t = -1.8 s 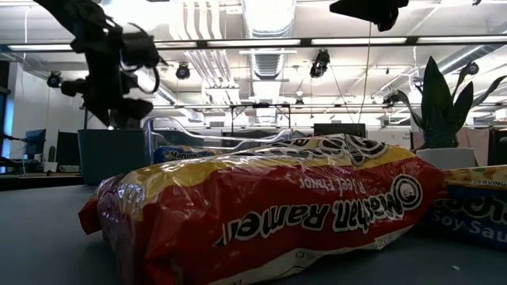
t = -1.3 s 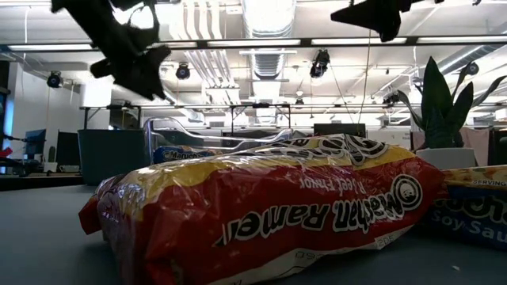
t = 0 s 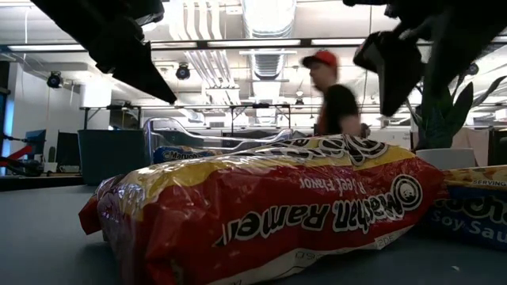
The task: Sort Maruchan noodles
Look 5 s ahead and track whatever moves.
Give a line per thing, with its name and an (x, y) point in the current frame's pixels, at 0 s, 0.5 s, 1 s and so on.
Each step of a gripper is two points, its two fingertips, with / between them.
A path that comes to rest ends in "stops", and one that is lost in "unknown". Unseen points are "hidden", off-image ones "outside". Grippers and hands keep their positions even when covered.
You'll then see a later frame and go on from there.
red roast beef ramen packet: (258, 206) (258, 206) (258, 206) (258, 206) (258, 206) (256, 206) (251, 207) (247, 207) stops
blue soy sauce ramen packet: (485, 206) (485, 206) (482, 206) (474, 205) (454, 201) (436, 196) hidden hidden hidden hidden hidden
robot's left gripper: (173, 99)/(175, 100) (174, 97)/(177, 97) (178, 93)/(181, 93) (179, 92)/(183, 91) (180, 90)/(184, 89) (189, 81)/(193, 78) (212, 73)/(217, 67) (226, 63)/(231, 56) (238, 79)/(243, 73) (286, 134)/(287, 134) (278, 165)/(278, 165)
robot's right gripper: (434, 94)/(392, 114) (469, 161)/(399, 178) (475, 178)/(405, 203) (448, 185)/(418, 197) (414, 173)/(406, 177) (334, 129)/(334, 129) (416, 173)/(416, 173) (310, 165)/(310, 165) (321, 129)/(321, 129) (327, 129)/(327, 129) (323, 149)/(327, 153)

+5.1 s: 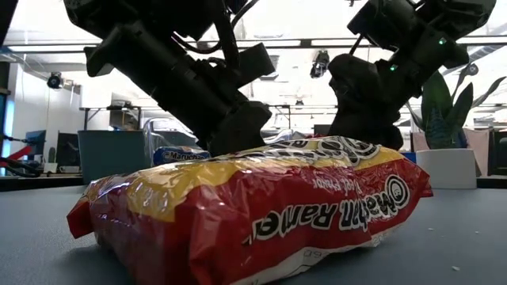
blue soy sauce ramen packet: hidden hidden hidden (305, 156) (303, 133) (277, 99) (256, 79) (249, 98) (250, 129) (244, 139) (238, 149)
robot's left gripper: (277, 166)/(277, 166) (263, 182)/(263, 182) (259, 188)/(259, 188) (263, 165)/(263, 165) (229, 105)/(229, 105) (185, 74)/(185, 74) (169, 61)/(169, 61) (169, 64)/(169, 64) stops
robot's right gripper: (324, 150)/(330, 156) (308, 161)/(324, 182) (286, 169)/(301, 191) (286, 164)/(294, 176) (292, 137)/(297, 149) (271, 94)/(274, 107) (247, 55)/(253, 62) (248, 107)/(255, 107) (245, 125)/(252, 125) (236, 127)/(244, 127) (230, 126)/(241, 126)

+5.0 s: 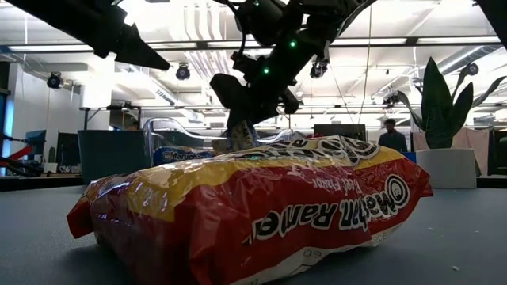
blue soy sauce ramen packet: (238, 149) (239, 149) (232, 143) (236, 145) (246, 152) (257, 158) stops
robot's left gripper: (168, 66)/(168, 66) (168, 66)/(168, 66) (168, 67)/(168, 67) (167, 68)/(167, 68) (167, 68)/(167, 68) (167, 69)/(167, 69) (166, 70)/(166, 70) (172, 58)/(172, 58) (176, 47)/(176, 47) (212, 49)/(212, 49) (219, 44)/(219, 44)
robot's right gripper: (230, 126)/(241, 126) (235, 130)/(242, 129) (233, 118)/(234, 118) (238, 123)/(239, 123) (248, 126)/(250, 126) (251, 116)/(263, 116) (252, 104)/(258, 106) (263, 65)/(263, 65) (304, 79)/(304, 79) (364, 136)/(364, 136) (488, 122)/(488, 122)

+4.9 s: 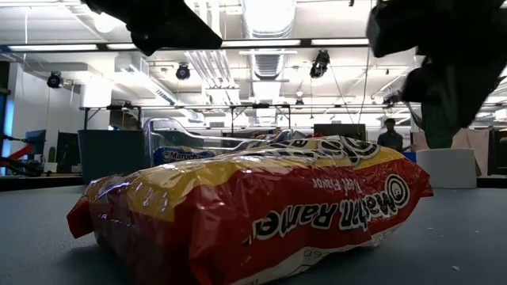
robot's left gripper: (219, 43)/(219, 43) (218, 44)/(218, 44) (218, 43)/(218, 43) (219, 41)/(219, 41) (203, 32)/(203, 32) (149, 2)/(149, 2) (151, 98)/(151, 98) (73, 121)/(73, 121) (142, 140)/(142, 140) (123, 185)/(123, 185) (83, 235)/(83, 235)
robot's right gripper: (468, 125)/(468, 125) outside outside (406, 93)/(406, 93) (388, 27)/(388, 28) (333, 44)/(335, 60) (327, 63)/(341, 127) (315, 81)/(329, 148) (311, 105)/(320, 169) (277, 132)/(293, 193) (288, 95)/(302, 175)

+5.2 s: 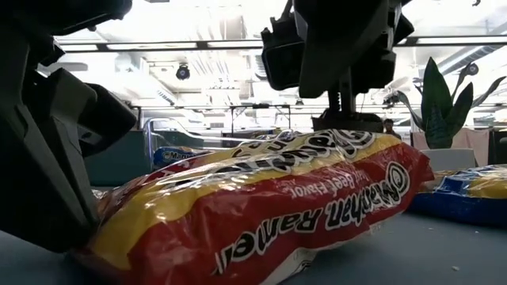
red roast beef ramen packet: (252, 204) (249, 208) (258, 201) (244, 197) (241, 195) (241, 194) (240, 192) (237, 189) (224, 168) (202, 115) (205, 65)
robot's left gripper: (83, 233)/(83, 233) (128, 165)/(128, 165) (112, 209)/(112, 209) (101, 238)/(101, 238) (98, 240)/(98, 240) (98, 239)/(98, 239) (99, 235)/(99, 235) (105, 200)/(105, 200) (118, 127)/(118, 127) (149, 26)/(149, 26) outside
robot's right gripper: (311, 98)/(324, 172) (312, 106)/(325, 178) (294, 133)/(311, 199) (273, 117)/(294, 190) (252, 145)/(280, 234) (256, 146)/(275, 215) (259, 153)/(272, 203) (253, 141)/(262, 182) (249, 135)/(257, 174) (241, 125)/(245, 148) (218, 19)/(220, 36)

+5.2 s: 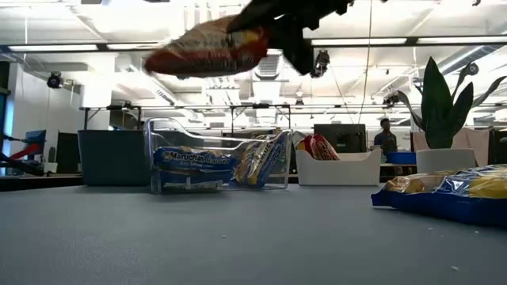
red roast beef ramen packet: (209, 49) (246, 82) (249, 103) (237, 98) (231, 103) (237, 120) (240, 135) (240, 149) (240, 161) stops
robot's left gripper: outside (154, 9)/(154, 9) (157, 11)/(157, 11) (157, 14)/(157, 14) (156, 15)/(156, 15) (156, 18)/(156, 18) (156, 18)/(156, 18) (156, 18)/(156, 18) (156, 18)/(156, 18) (156, 18)/(156, 18) (171, 48)/(171, 48)
robot's right gripper: (228, 33)/(232, 44) (256, 71)/(261, 73) (255, 95)/(261, 96) (247, 80)/(254, 82) (233, 95)/(240, 94) (241, 103)/(247, 102) (241, 119)/(248, 118) (240, 126)/(248, 123) (238, 126)/(249, 123) (242, 93)/(250, 92) (240, 93)/(241, 93)

